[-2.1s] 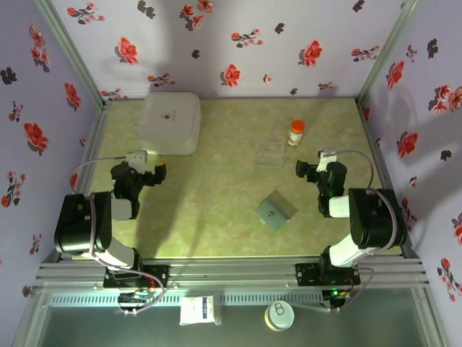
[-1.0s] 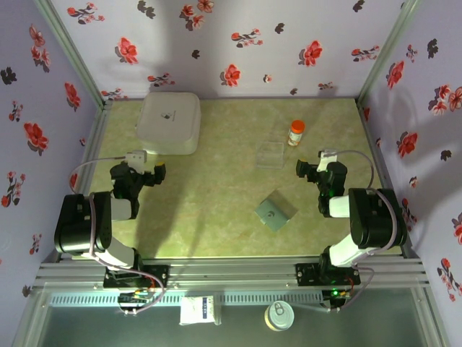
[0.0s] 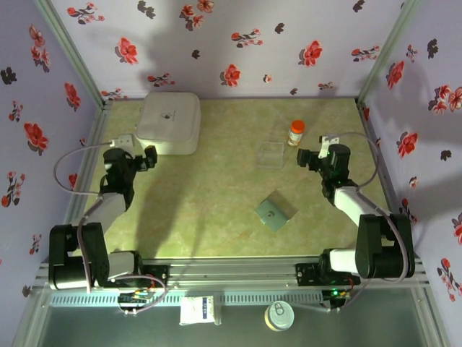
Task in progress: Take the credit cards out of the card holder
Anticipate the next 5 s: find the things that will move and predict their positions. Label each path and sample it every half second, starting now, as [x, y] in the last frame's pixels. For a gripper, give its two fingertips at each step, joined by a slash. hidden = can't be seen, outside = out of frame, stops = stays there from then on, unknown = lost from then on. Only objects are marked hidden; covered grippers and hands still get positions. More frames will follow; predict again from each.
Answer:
clear plastic tray: [271, 155] [271, 155] [271, 155] [269, 154] [268, 154] [262, 151] [251, 145] [243, 141] stops
robot's left gripper: [124, 150]/[150, 147] [131, 147]/[155, 141] [131, 151]/[155, 146] [128, 157]/[153, 153] stops
robot's right gripper: [303, 150]/[327, 151] [293, 148]/[309, 152] [284, 149]/[294, 151] [281, 153]/[287, 155] [280, 155]/[283, 155] [270, 152]/[272, 152] [258, 144]/[259, 145] [254, 142]/[255, 142] [254, 141]/[256, 141] [255, 143]/[260, 143] [248, 191]/[255, 191]

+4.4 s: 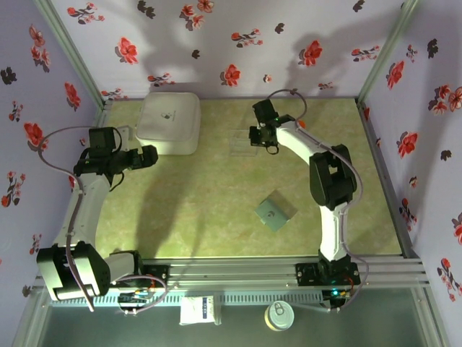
green card holder: [272, 215] [272, 215] [272, 215] [272, 213] [270, 204] [268, 195] [266, 188] stops
robot's right gripper: [254, 141]/[259, 141] [251, 180]/[258, 180] [245, 227]/[258, 227] [250, 227]/[272, 229] [257, 216]/[282, 222] [254, 200]/[279, 206] [257, 191]/[280, 199] [259, 186]/[281, 196] [258, 176]/[279, 187] [254, 179]/[277, 185] [253, 184]/[275, 188]

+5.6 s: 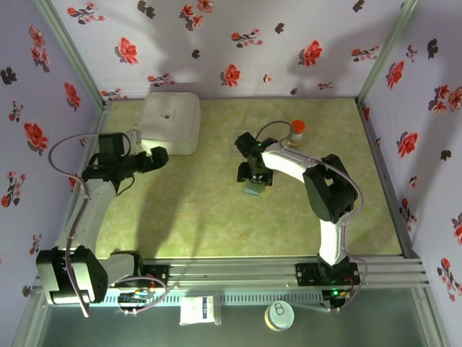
green card holder: [255, 184] [237, 188] stops
robot's left gripper: [142, 162]/[165, 155] [177, 180]/[195, 171] [195, 185]/[210, 177] [206, 179]/[214, 174] [214, 177]/[215, 176] [218, 182]/[218, 181] [223, 187]/[223, 186] [228, 188]/[228, 188] stops
robot's right gripper: [245, 181]/[263, 183] [225, 188]/[243, 188] [224, 192]/[246, 191] [234, 188]/[246, 187] [233, 188]/[241, 187] [233, 189]/[241, 188] [236, 188]/[237, 188] [236, 188]/[237, 188] [239, 187]/[239, 186] [241, 186]/[241, 186] [255, 186]/[256, 185]

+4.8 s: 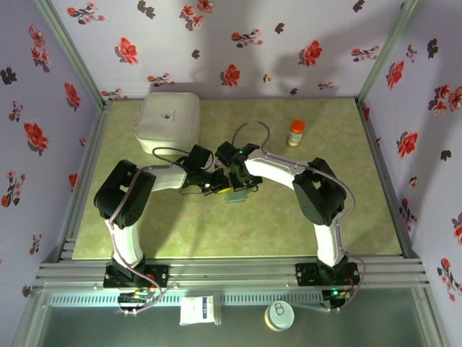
green card holder: [236, 189] [235, 189] [233, 188] [233, 188] [235, 187] [240, 185] [236, 185] [230, 185] [225, 185] [233, 186] [234, 187]
robot's left gripper: [229, 188]/[229, 188] [229, 188]/[229, 188] [224, 185]/[227, 184] [223, 185]/[226, 184] [222, 185]/[224, 184] [217, 180]/[219, 179] [211, 176]/[213, 175] [207, 187]/[208, 186] [210, 184]/[211, 184] stops
robot's right gripper: [248, 184]/[249, 184] [255, 186]/[256, 186] [249, 187]/[254, 187] [245, 189]/[249, 189] [247, 186]/[248, 186] [252, 181]/[253, 181] [243, 179]/[244, 179] [235, 176]/[236, 176] [240, 177]/[241, 177] [259, 184]/[260, 184] [257, 188]/[258, 188]

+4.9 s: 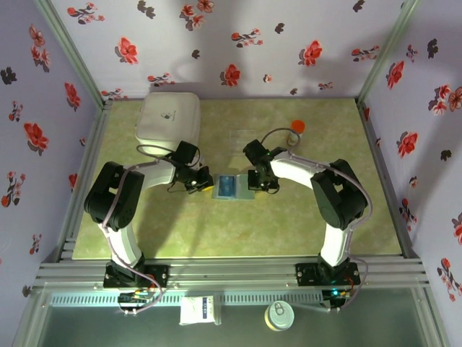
robot's right gripper: [258, 188]/[259, 188] [253, 188]/[254, 188] [255, 188]/[256, 188] [257, 188]/[258, 188] [257, 188]/[259, 188] [263, 187]/[264, 187] [266, 190]/[274, 190] [268, 190]/[275, 190] [269, 190]/[274, 190] [269, 190]/[274, 190] [272, 188]/[279, 188]

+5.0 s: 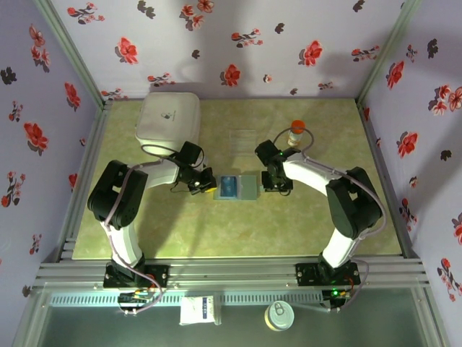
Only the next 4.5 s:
robot's right gripper: [272, 188]/[279, 188] [264, 183]/[272, 184] [247, 185]/[254, 186] [247, 187]/[254, 188] [243, 184]/[250, 185] [234, 181]/[240, 183] [230, 185]/[236, 187] [230, 185]/[234, 186] [231, 185]/[235, 187] [234, 187]/[239, 188]

